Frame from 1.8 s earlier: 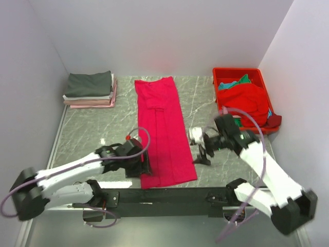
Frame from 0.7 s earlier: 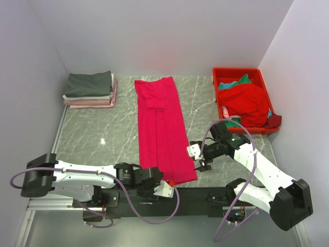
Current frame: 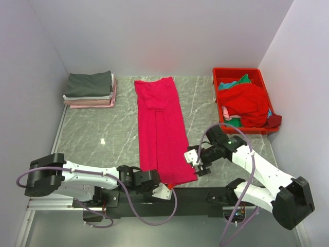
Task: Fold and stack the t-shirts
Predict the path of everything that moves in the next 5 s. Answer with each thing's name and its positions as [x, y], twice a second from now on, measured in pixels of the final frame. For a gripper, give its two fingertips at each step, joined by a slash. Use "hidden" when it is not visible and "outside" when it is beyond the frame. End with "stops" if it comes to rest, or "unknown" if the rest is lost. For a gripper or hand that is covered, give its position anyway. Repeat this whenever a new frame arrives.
magenta t-shirt: [163, 135] [163, 135] [162, 134] [161, 131] [161, 122] [159, 115] [159, 112] stops
robot's left gripper: [150, 183]/[149, 187] [150, 178]/[150, 179] [151, 178]/[150, 179] [151, 180]/[151, 181] [149, 144]/[149, 144] [144, 114]/[145, 114] [145, 112]/[145, 112] [135, 98]/[143, 107] [146, 119]/[150, 132] [142, 137]/[144, 147] [143, 139]/[144, 142]
robot's right gripper: [193, 173]/[187, 158] [193, 179]/[185, 165] [192, 184]/[187, 177] [187, 172]/[187, 172] [179, 138]/[179, 138] [174, 109]/[174, 109] [173, 105]/[173, 105] [173, 104]/[177, 98] [182, 133]/[180, 121] [179, 140]/[177, 128] [180, 142]/[178, 131]

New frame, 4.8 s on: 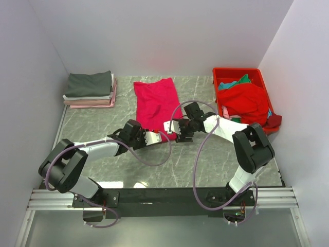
magenta t-shirt: [158, 111] [158, 111] [158, 111] [158, 111] [159, 113] [164, 125] [168, 132] [167, 123] [166, 117] [165, 115] [164, 115]
robot's left gripper: [143, 137]/[144, 143] [143, 139]/[144, 142] [143, 139]/[144, 142] [143, 138]/[144, 143] [145, 140]/[145, 140] [152, 161]/[152, 161] [152, 151]/[152, 151] [145, 114]/[145, 114] [144, 106]/[144, 106] [137, 99]/[145, 107] [125, 91]/[141, 92]
robot's right gripper: [180, 141]/[178, 129] [179, 140]/[178, 132] [182, 139]/[180, 130] [180, 138]/[179, 132] [180, 136]/[180, 136] [190, 150]/[190, 150] [191, 144]/[191, 144] [176, 103]/[176, 103] [175, 96]/[175, 96] [172, 96]/[179, 86] [179, 99]/[185, 93]

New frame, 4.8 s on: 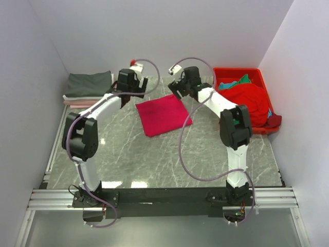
magenta t-shirt: [164, 115] [165, 115] [166, 114] [157, 110] [144, 106] [132, 101] [122, 88] [116, 76] [111, 71] [107, 68] [101, 69]
robot's left gripper: [126, 86]/[142, 91] [133, 124]/[146, 120] [147, 123]/[157, 116] [154, 119]/[154, 119] [129, 111]/[129, 111] [118, 96]/[118, 96] [114, 78]/[114, 78] [111, 67]/[111, 67] [106, 61]/[106, 61] [100, 59]/[100, 59] [90, 58]/[90, 58]
robot's right gripper: [175, 94]/[184, 86] [181, 115]/[186, 109] [182, 122]/[186, 117] [183, 121]/[187, 116] [186, 121]/[190, 116] stops

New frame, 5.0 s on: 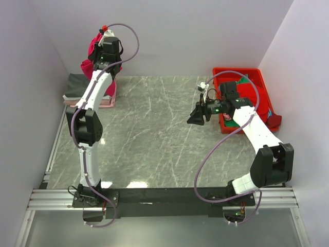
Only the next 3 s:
magenta t-shirt: [101, 68] [97, 73] [94, 77] [91, 79] [89, 80] [88, 83] [88, 83]
robot's left gripper: [90, 57]/[90, 57] [85, 64]/[85, 64] [78, 70]/[78, 70] [73, 68]/[73, 68] [73, 72]/[73, 72] [58, 72]/[74, 68] [64, 65]/[83, 58]
robot's right gripper: [187, 121]/[190, 115] [187, 122]/[190, 116] [187, 122]/[190, 117] [187, 123]/[190, 117] [186, 123]/[189, 118] [187, 124]/[190, 119] [195, 120]/[201, 112]

